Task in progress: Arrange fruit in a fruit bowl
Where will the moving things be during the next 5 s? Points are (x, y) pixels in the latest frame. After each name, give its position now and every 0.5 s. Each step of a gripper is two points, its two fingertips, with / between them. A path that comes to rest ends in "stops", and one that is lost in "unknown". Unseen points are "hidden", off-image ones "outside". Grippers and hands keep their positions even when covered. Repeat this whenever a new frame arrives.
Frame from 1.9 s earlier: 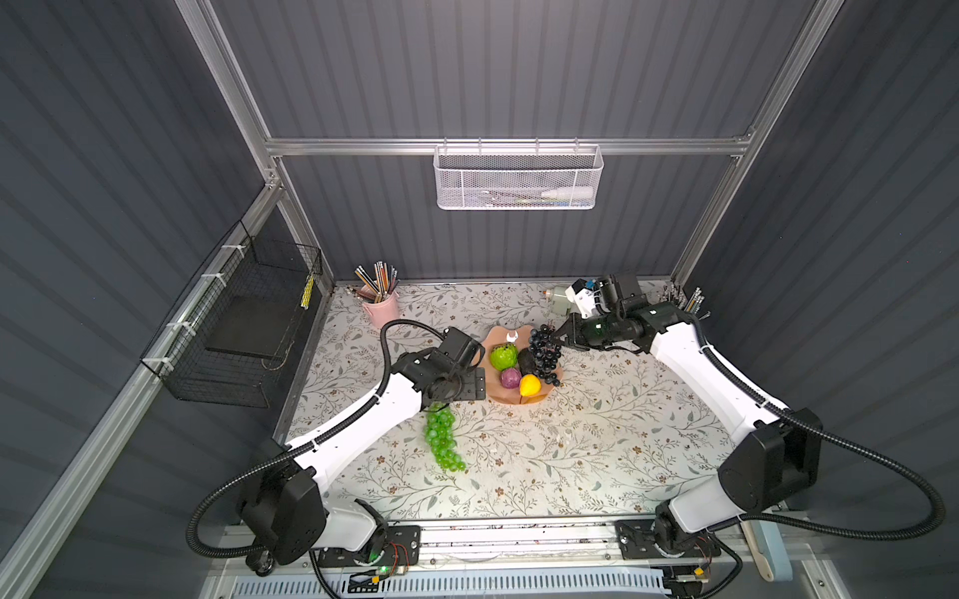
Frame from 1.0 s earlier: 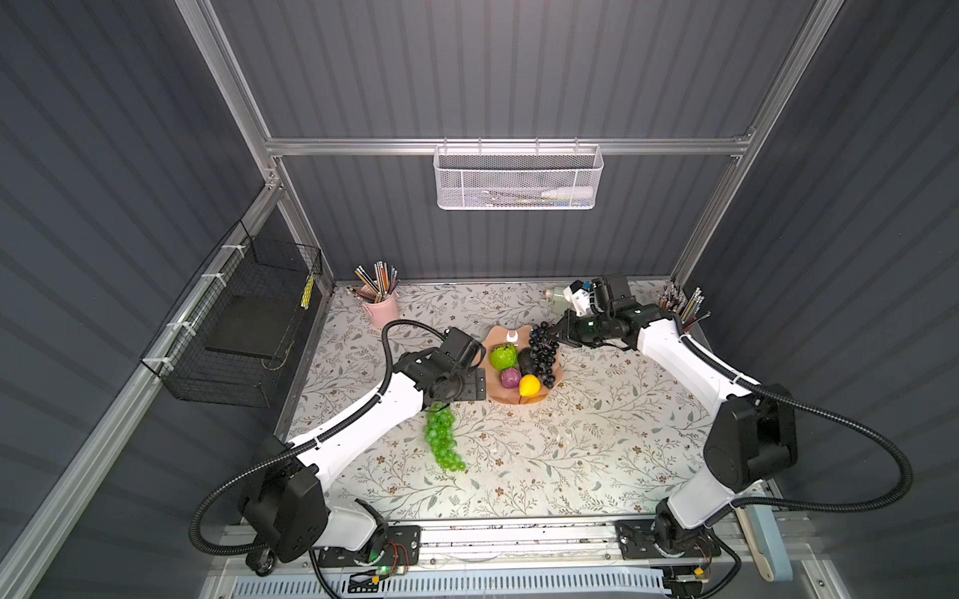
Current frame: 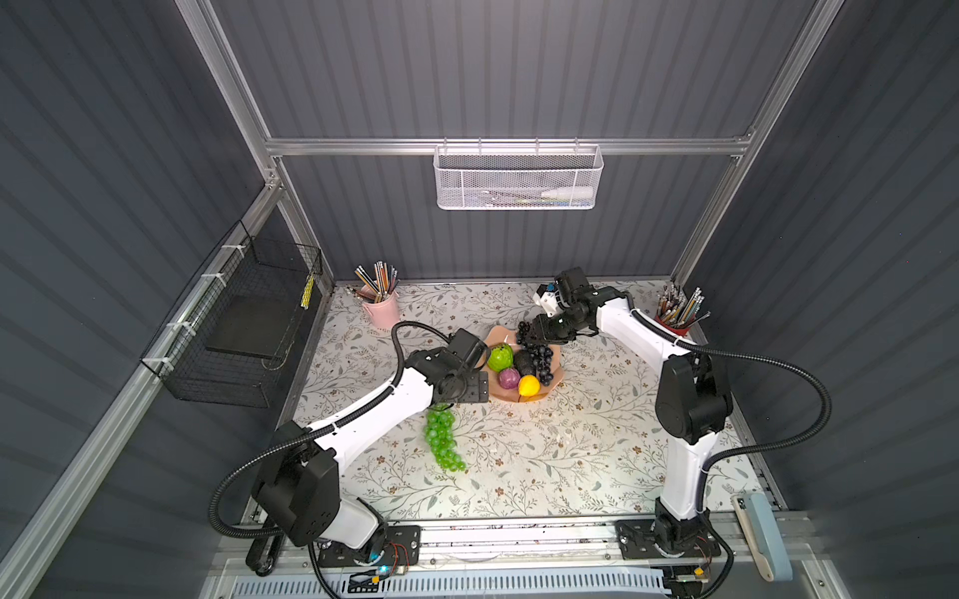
green grape bunch: (442, 439) (442, 439) (442, 439) (442, 439) (442, 439) (442, 439) (442, 439) (442, 439) (440, 434) (444, 408) (469, 369)
robot's left gripper: (444, 391)/(480, 389) (437, 395)/(473, 394) (430, 422)/(454, 420) (422, 410)/(448, 405) (428, 407)/(450, 403) (439, 407)/(455, 403) (432, 405)/(449, 400) (434, 405)/(441, 404) (433, 399)/(434, 398) (431, 384)/(432, 384) (470, 332)/(471, 332)
robot's right gripper: (526, 338)/(537, 337) (527, 327)/(544, 323) (535, 356)/(550, 352) (535, 357)/(548, 354) (530, 367)/(544, 365) (527, 368)/(540, 365) (526, 368)/(539, 366) (524, 369)/(537, 366) (524, 369)/(537, 367) (525, 364)/(538, 362) (541, 347)/(554, 345)

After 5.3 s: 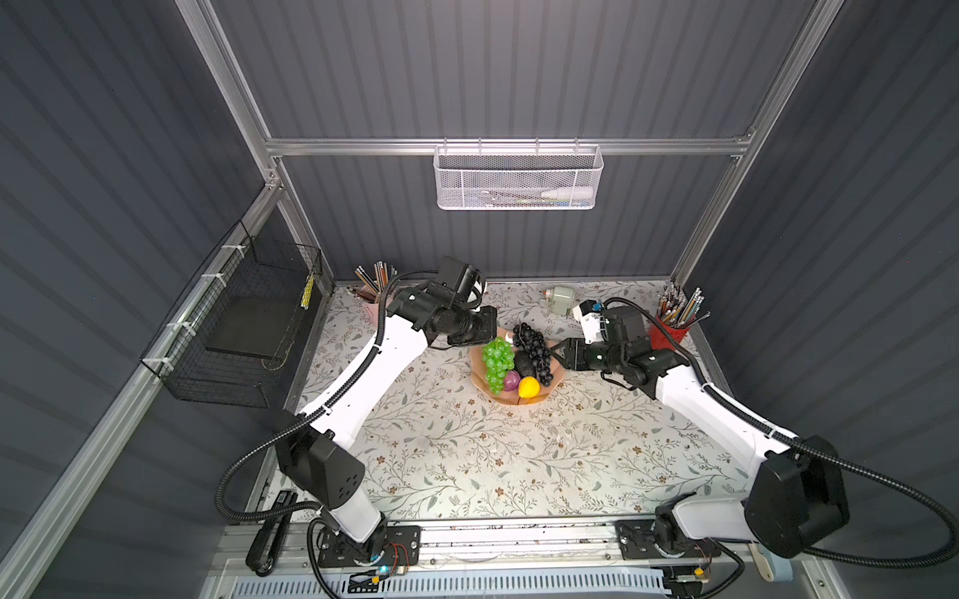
robot's left gripper: (494, 334)/(495, 334) (511, 341)/(512, 340) (512, 357)/(512, 357) (504, 358)/(504, 358) (487, 353)/(487, 352) (483, 351)/(484, 351) (470, 349)/(471, 349) (477, 344)/(479, 344) (478, 345)/(490, 344) (473, 341)/(491, 339) (484, 346)/(497, 345)
robot's right gripper: (552, 349)/(564, 348) (554, 356)/(566, 355) (554, 358)/(567, 357) (553, 359)/(566, 358) (551, 360)/(564, 360) (549, 362)/(562, 361) (546, 361)/(559, 360) (542, 363)/(555, 362) (537, 368)/(549, 367) (544, 356)/(557, 354) (559, 317)/(572, 318)

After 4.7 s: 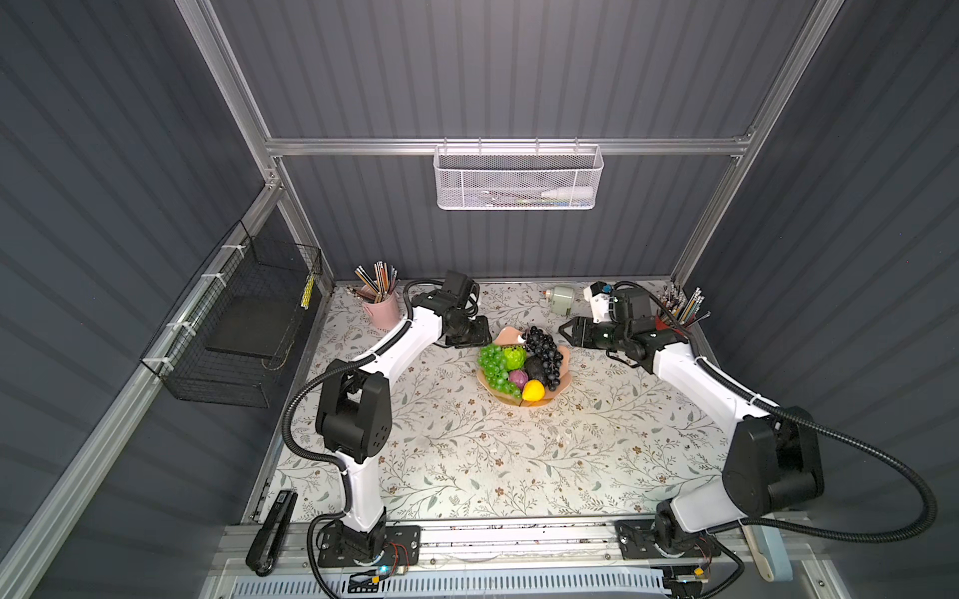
robot's left gripper: (478, 342)/(492, 341) (473, 342)/(490, 341) (469, 353)/(479, 351) (482, 349)/(491, 348) (478, 350)/(496, 348) (459, 343)/(482, 341) (449, 363)/(473, 361) (442, 362)/(470, 358) (427, 359)/(464, 352) (397, 352)/(435, 351) (375, 371)/(412, 370)
robot's right gripper: (560, 328)/(573, 329) (557, 320)/(569, 321) (551, 326)/(564, 327) (548, 331)/(560, 332) (548, 331)/(560, 331) (548, 321)/(560, 321) (540, 333)/(551, 333) (542, 328)/(554, 328) (559, 314)/(575, 312) (599, 323)/(638, 316) (627, 357)/(665, 359)

